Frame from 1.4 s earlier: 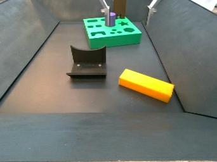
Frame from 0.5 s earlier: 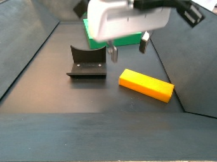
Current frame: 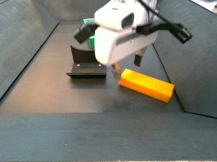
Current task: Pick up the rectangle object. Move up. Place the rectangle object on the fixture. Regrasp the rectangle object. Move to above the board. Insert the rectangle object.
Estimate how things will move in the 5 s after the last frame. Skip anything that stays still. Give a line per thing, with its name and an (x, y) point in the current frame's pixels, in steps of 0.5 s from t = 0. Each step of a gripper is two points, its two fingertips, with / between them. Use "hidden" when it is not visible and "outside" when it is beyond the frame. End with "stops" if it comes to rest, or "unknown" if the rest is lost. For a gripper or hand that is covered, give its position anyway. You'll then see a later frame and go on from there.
yellow rectangular block: (146, 85) (146, 85) (145, 85) (146, 86) (147, 78) (150, 67) (155, 51) (158, 34) (136, 30) (112, 30) (101, 24)
gripper: (119, 79)/(135, 67) (122, 89)/(134, 76) (125, 83)/(131, 77) (126, 84)/(131, 78) (126, 77)/(132, 72) (128, 66)/(134, 61) (130, 50)/(136, 45) (132, 31)/(140, 27) (113, 26)/(124, 24) (95, 25)/(108, 25) (90, 18)/(103, 18)

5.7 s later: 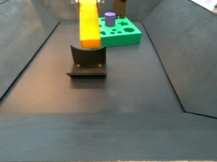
yellow rectangular block: (90, 22) (91, 22) (91, 23) (90, 37) (89, 49) stops
gripper: (82, 12)/(94, 12) (83, 10)/(95, 10) (83, 9)/(95, 8) (84, 24)/(96, 24) (85, 38)/(95, 38) (76, 29)/(100, 30) (73, 9)/(100, 10) outside outside stops

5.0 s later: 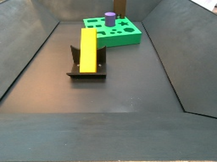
yellow rectangular block: (88, 50) (88, 50) (88, 50) (88, 50) (88, 50) (88, 50) (88, 45) (88, 29) (92, 12) (101, 3) hidden
gripper: outside outside outside outside (74, 17)/(100, 15) (76, 36)/(100, 35) (82, 36)/(94, 36) (82, 17)/(95, 16) outside outside outside

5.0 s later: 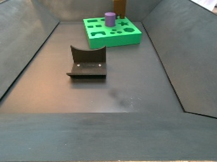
yellow rectangular block: hidden hidden hidden hidden hidden (103, 1) (98, 3) (93, 5) (89, 7) (92, 6) (93, 9)
gripper: outside outside outside outside outside outside outside outside outside outside outside/(96, 0)

